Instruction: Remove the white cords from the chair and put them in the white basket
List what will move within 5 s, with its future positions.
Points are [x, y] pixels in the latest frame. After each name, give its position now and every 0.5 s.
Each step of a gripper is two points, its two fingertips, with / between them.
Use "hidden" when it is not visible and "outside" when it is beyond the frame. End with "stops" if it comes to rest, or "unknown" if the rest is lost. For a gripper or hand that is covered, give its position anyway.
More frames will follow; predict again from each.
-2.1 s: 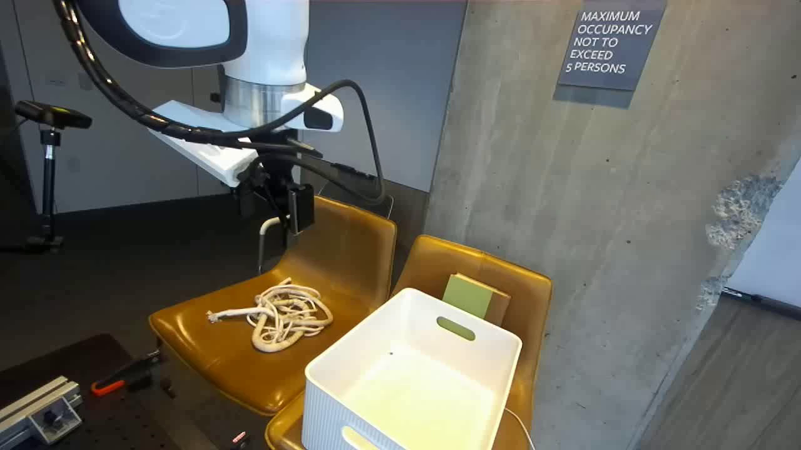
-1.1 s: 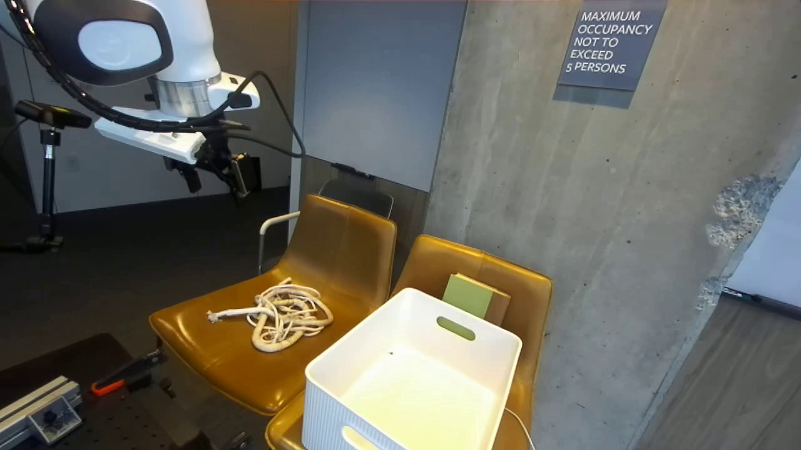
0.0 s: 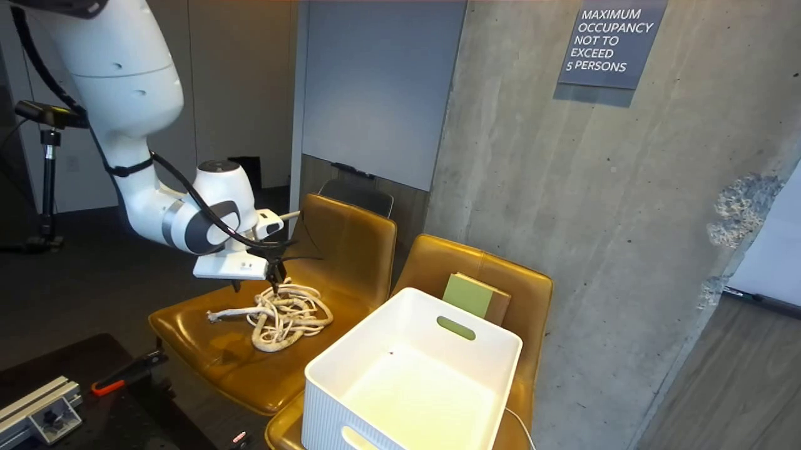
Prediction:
bundle of white cords: [283, 311] [283, 311] [285, 314] [282, 326] [276, 330] [285, 300] [324, 250] [383, 202] [448, 182] [460, 252] [469, 317]
thick white cord: [280, 328] [280, 328] [280, 328] [278, 338] [267, 348] [262, 344] [288, 323] [332, 314] [329, 321] stops
thin white cord: [289, 315] [289, 315] [290, 318] [287, 328] [279, 335] [280, 324] [316, 303] [346, 295] [338, 318] stops
gripper: [275, 288]/[240, 288] [301, 305]/[269, 309] [304, 322]/[272, 326] [294, 340]/[276, 343] [277, 346]/[277, 346] [298, 280]/[298, 280] [340, 200]/[340, 200] [405, 133]/[405, 133] [479, 115]/[479, 115] [505, 194]/[505, 194] [482, 263]/[482, 263]

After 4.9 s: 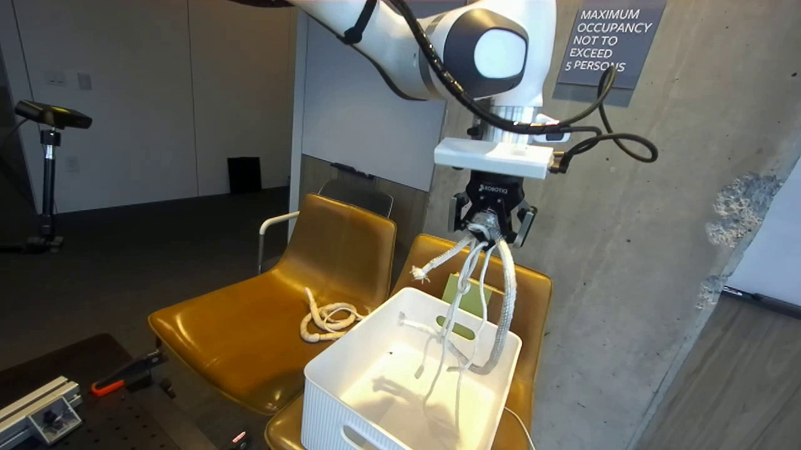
bundle of white cords: [471, 312] [457, 344] [444, 375] [432, 404] stops
gripper: [486, 257]/[486, 257] [457, 293]/[455, 293] [469, 288]/[442, 281] [432, 222]/[391, 216] [355, 207]/[319, 205] [312, 240]/[276, 241] [310, 275]/[276, 276] [319, 301]/[287, 302] [344, 313]/[313, 314] [343, 325]/[315, 327] [334, 331]/[323, 332]

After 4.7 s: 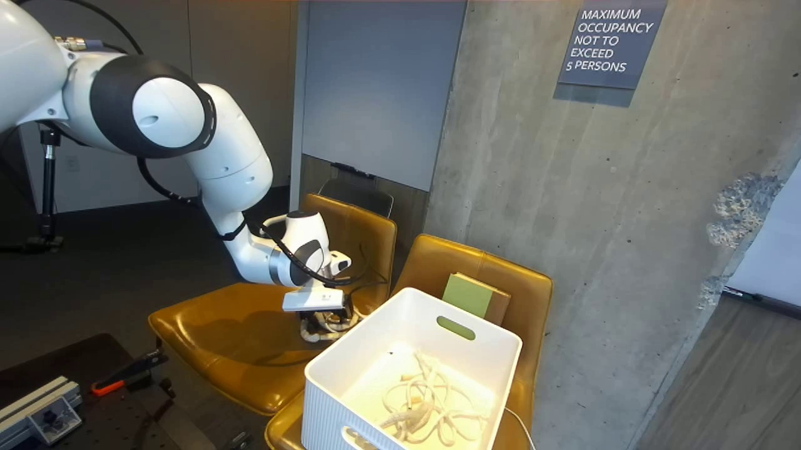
thick white cord: [329, 324] [324, 327] [321, 325] [336, 307] [381, 276] [388, 332] [385, 363] stops
thin white cord: [337, 320] [334, 322] [333, 318] [349, 295] [390, 261] [452, 263] [465, 285] [455, 310] [432, 385] [429, 395] [429, 395]
gripper: [341, 326]/[318, 328] [327, 332]/[323, 333] [323, 315]/[323, 315] [356, 245]/[356, 245] [414, 201]/[414, 201] [482, 168]/[482, 168] [487, 161]/[487, 161] [483, 204]/[480, 204] [470, 218]/[440, 216] [417, 213]/[372, 216] [356, 218]/[316, 227]

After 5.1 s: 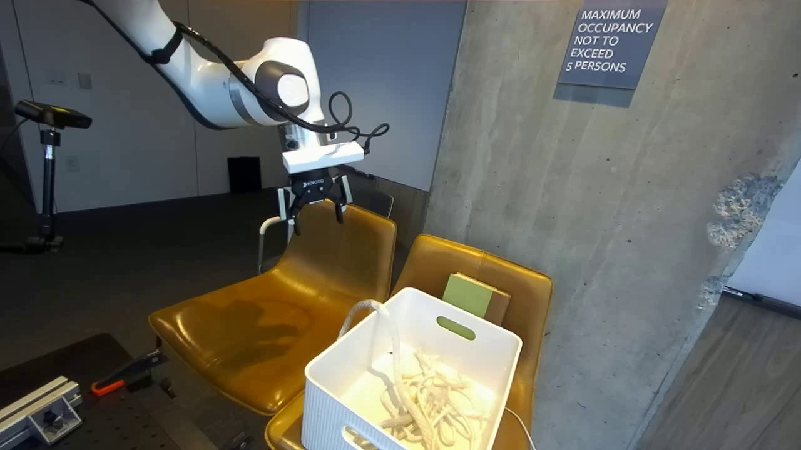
thick white cord: [390, 363] [390, 363] [390, 363] [390, 363] [390, 363] [383, 359] [374, 335] [394, 322] [414, 344] [412, 366] [411, 388]
gripper: [341, 222]/[302, 233] [331, 250]/[303, 269] [349, 275]/[326, 297] [364, 291]/[345, 315] [366, 308]/[356, 320] [362, 315]/[359, 317] [347, 269]/[343, 270] [408, 231]/[404, 232] [440, 300]/[428, 303] [457, 315]/[419, 323] [420, 307]/[372, 304]

